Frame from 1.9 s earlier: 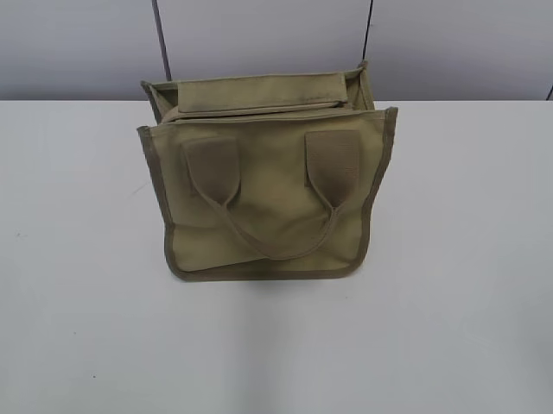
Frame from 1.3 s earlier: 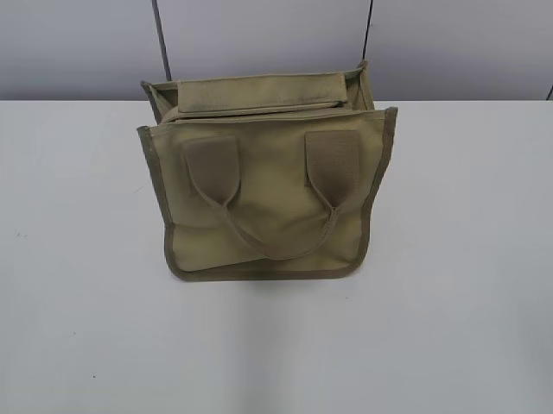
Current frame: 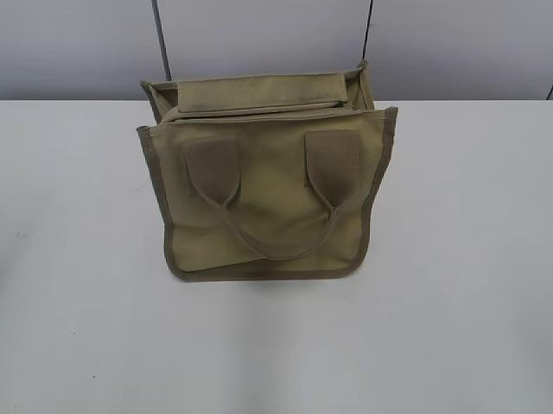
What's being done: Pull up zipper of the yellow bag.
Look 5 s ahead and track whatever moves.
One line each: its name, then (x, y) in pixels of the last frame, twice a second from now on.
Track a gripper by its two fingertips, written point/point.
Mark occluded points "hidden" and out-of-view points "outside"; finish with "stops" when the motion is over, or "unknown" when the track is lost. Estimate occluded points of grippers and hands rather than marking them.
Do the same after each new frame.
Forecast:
robot's left gripper: outside outside/(3, 129) (116, 203)/(142, 213) (149, 174)/(172, 185) (166, 171)/(178, 177) (156, 161)/(157, 161) (107, 130)/(108, 131) (98, 93)/(100, 94) (96, 73)/(98, 74) (94, 71)/(96, 72) (90, 64)/(92, 65)
robot's right gripper: outside outside outside outside outside outside outside outside outside (306, 74)/(365, 73) (148, 80)/(211, 81)

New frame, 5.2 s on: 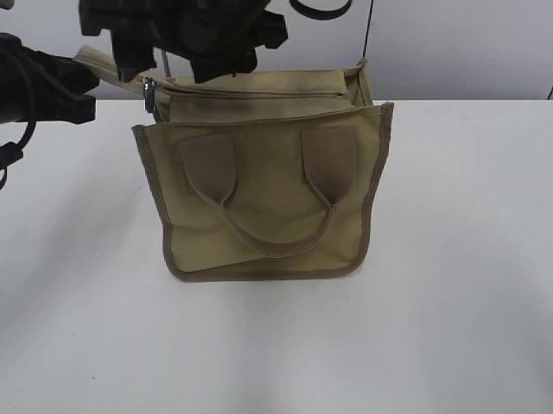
yellow canvas bag: (261, 171) (259, 170) (257, 169) (256, 169) (252, 168) (256, 170) (257, 170) (251, 168) (248, 167) (250, 169) (253, 170)
robot's left gripper: (90, 64)/(92, 65) (89, 52)/(91, 53) (76, 55)/(78, 55) (77, 53)/(79, 54) (81, 49)/(83, 50) (81, 50)/(83, 51) (80, 49)/(82, 50) (79, 48)/(81, 49) (80, 45)/(82, 46) (77, 51)/(80, 51) (75, 56)/(78, 57)
robot's right gripper: (126, 80)/(189, 81) (112, 114)/(157, 115) (135, 88)/(176, 94) (116, 94)/(156, 101) (117, 108)/(147, 114) (150, 111)/(150, 111) (147, 96)/(162, 97) (122, 86)/(151, 89) (140, 103)/(140, 103) (149, 94)/(149, 94) (158, 81)/(158, 81)

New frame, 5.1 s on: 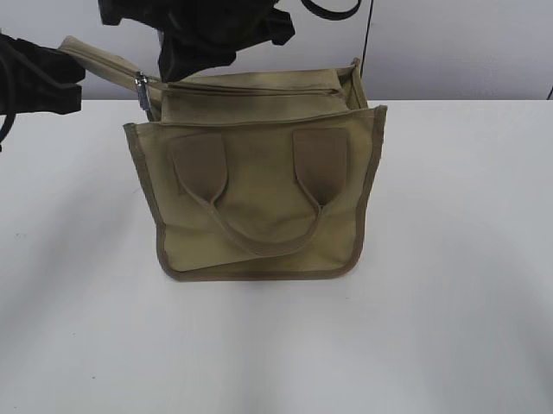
yellow canvas bag: (254, 171) (251, 169) (243, 167) (246, 169) (254, 172) (259, 172) stops
robot's left gripper: (75, 56)/(78, 57) (78, 49)/(80, 50) (78, 48)/(80, 48) (78, 47)/(80, 48) (78, 54)/(80, 55) (81, 62)/(84, 63) (82, 75)/(84, 76) (87, 81)/(89, 82) (80, 82)/(89, 86) outside/(11, 118) outside
robot's right gripper: (165, 78)/(165, 78) (108, 102)/(142, 104) (123, 97)/(143, 100) (139, 104)/(147, 105) (150, 112)/(158, 112) (187, 101)/(194, 100) (278, 111)/(284, 109) (343, 107)/(348, 106) (357, 105)/(368, 102) (381, 16)/outside outside

